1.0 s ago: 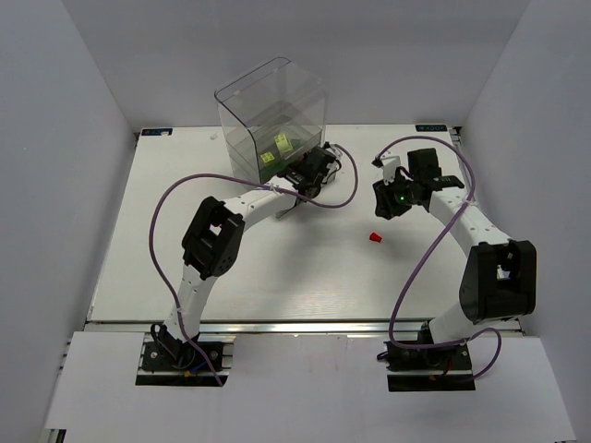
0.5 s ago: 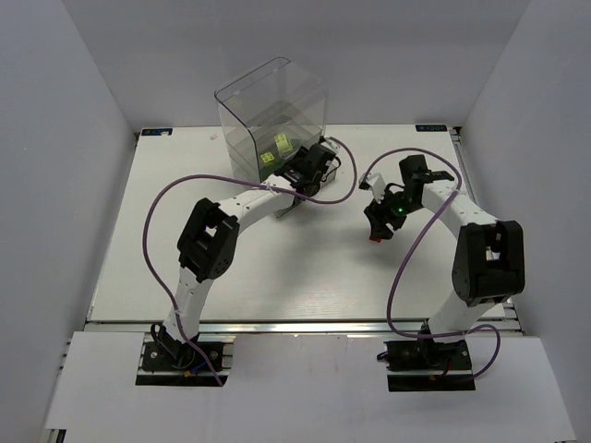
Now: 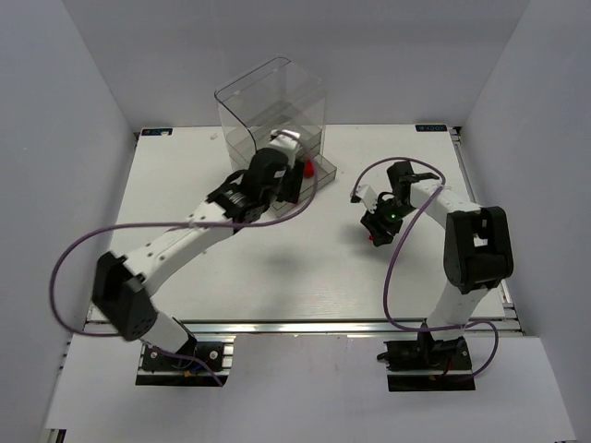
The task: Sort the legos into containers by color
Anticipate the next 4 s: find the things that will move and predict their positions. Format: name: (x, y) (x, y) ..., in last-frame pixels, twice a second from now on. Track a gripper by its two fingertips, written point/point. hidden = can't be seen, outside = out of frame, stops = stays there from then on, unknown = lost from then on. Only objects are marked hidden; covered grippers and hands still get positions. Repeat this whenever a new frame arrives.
red lego brick: (375, 237) (374, 235) (348, 215) (321, 194) (302, 179) (301, 179) hidden hidden hidden
clear plastic drawer: (295, 183) (295, 183) (295, 183) (295, 183) (295, 183) (295, 183) (288, 177) (282, 172) (279, 170)
small thin red lego: hidden (291, 194) (291, 193) (290, 193) (290, 193) (290, 193) (284, 187) (279, 183) (277, 181)
robot's left gripper: (274, 177)/(296, 184) (243, 216)/(267, 214) (236, 233)/(257, 227) (239, 244)/(258, 236) (241, 246)/(259, 237) (242, 246)/(261, 237) (244, 247)/(263, 238) (245, 248)/(263, 239) (247, 250)/(259, 244)
robot's right gripper: (375, 245)/(380, 233) (377, 237)/(377, 235) (363, 210)/(363, 208) (317, 172)/(318, 170) (308, 175)/(308, 175) (314, 203)/(314, 203) (306, 181)/(306, 181) (295, 175)/(295, 175) (301, 193)/(305, 182)

